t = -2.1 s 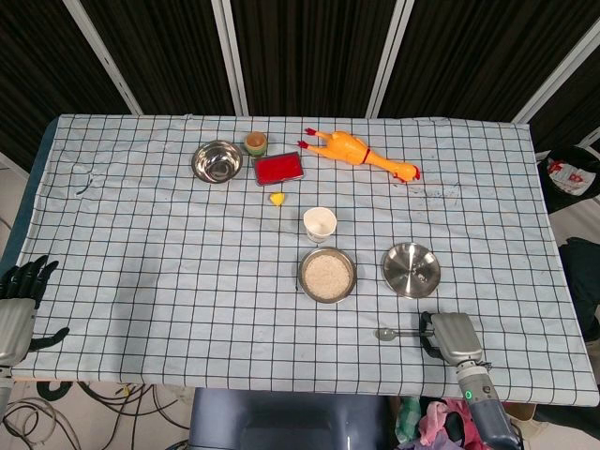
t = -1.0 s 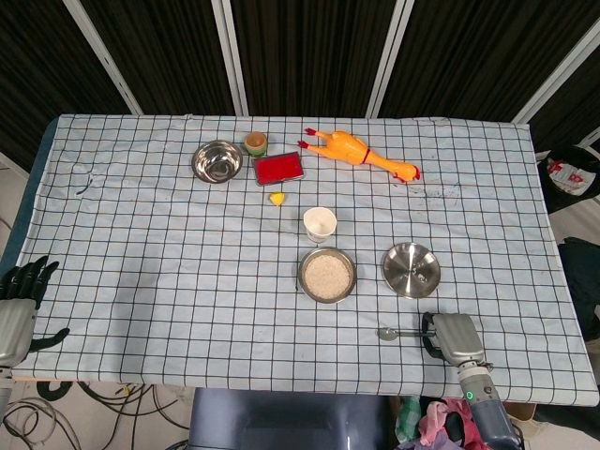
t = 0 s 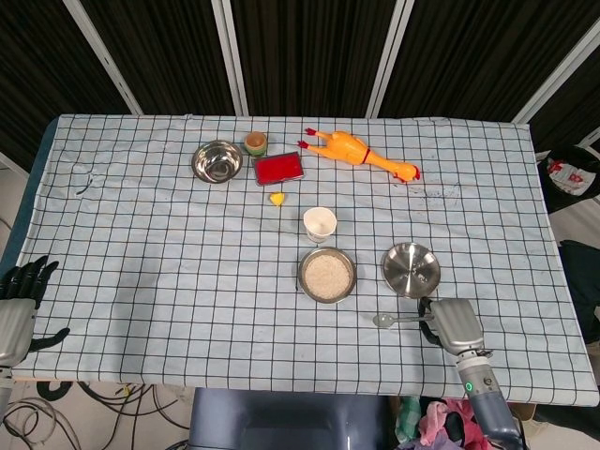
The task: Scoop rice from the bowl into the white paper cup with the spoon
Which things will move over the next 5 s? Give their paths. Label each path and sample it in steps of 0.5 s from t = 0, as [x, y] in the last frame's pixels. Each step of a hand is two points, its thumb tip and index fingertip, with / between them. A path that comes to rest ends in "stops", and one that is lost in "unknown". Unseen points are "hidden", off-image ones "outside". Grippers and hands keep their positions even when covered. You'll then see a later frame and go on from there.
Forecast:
clear plastic spoon: [403, 320] [392, 287] [374, 272] [359, 265] [356, 265] [355, 262] [353, 266] [352, 274] [354, 276] stops
right robot hand: [422, 321]/[424, 313] [415, 286]/[415, 278] [385, 269]/[386, 260] [364, 260]/[366, 251] [359, 260]/[358, 252] [356, 259]/[354, 250] [355, 264]/[353, 255] [356, 272]/[356, 263] [361, 272]/[362, 262] [365, 271]/[366, 260] [368, 274]/[369, 262]

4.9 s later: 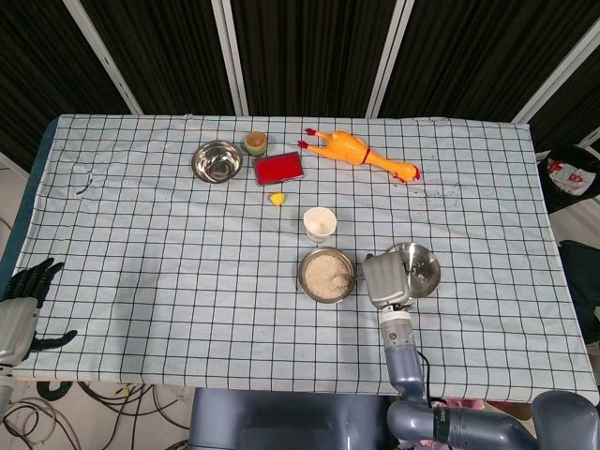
clear plastic spoon: [357, 278] [355, 277] [357, 274] [357, 275] [355, 271] [351, 260] [348, 242] [352, 220] stops
right robot hand: [368, 274]/[369, 262] [367, 273]/[367, 262] [370, 271]/[371, 261] [370, 272]/[371, 261] [369, 269]/[370, 257] [365, 258]/[366, 247] [362, 240]/[362, 230] [365, 219]/[366, 209] [368, 216]/[369, 204] [368, 217]/[371, 205] [363, 216]/[366, 204]

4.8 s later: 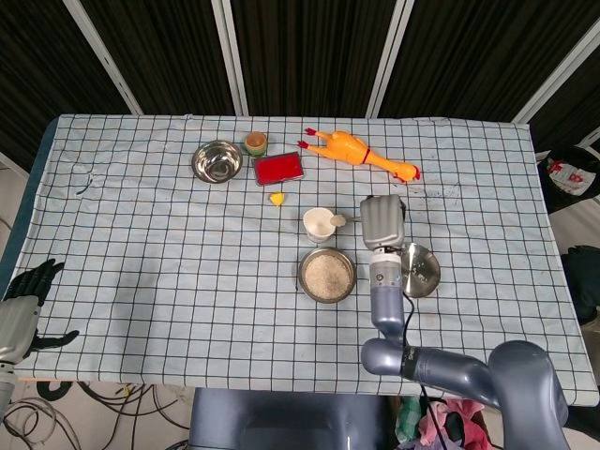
clear plastic spoon: [359, 219] [352, 219] [346, 218] [339, 218] [334, 219] [338, 212] [370, 221] [408, 253] [429, 266] stops
right robot hand: [367, 217]/[369, 204] [359, 215]/[360, 202] [350, 214]/[350, 202] [341, 214]/[338, 203] [335, 217]/[331, 205] [339, 209]/[335, 198] [371, 218]/[371, 208] [415, 249]/[417, 238] [440, 263]/[443, 251] stops

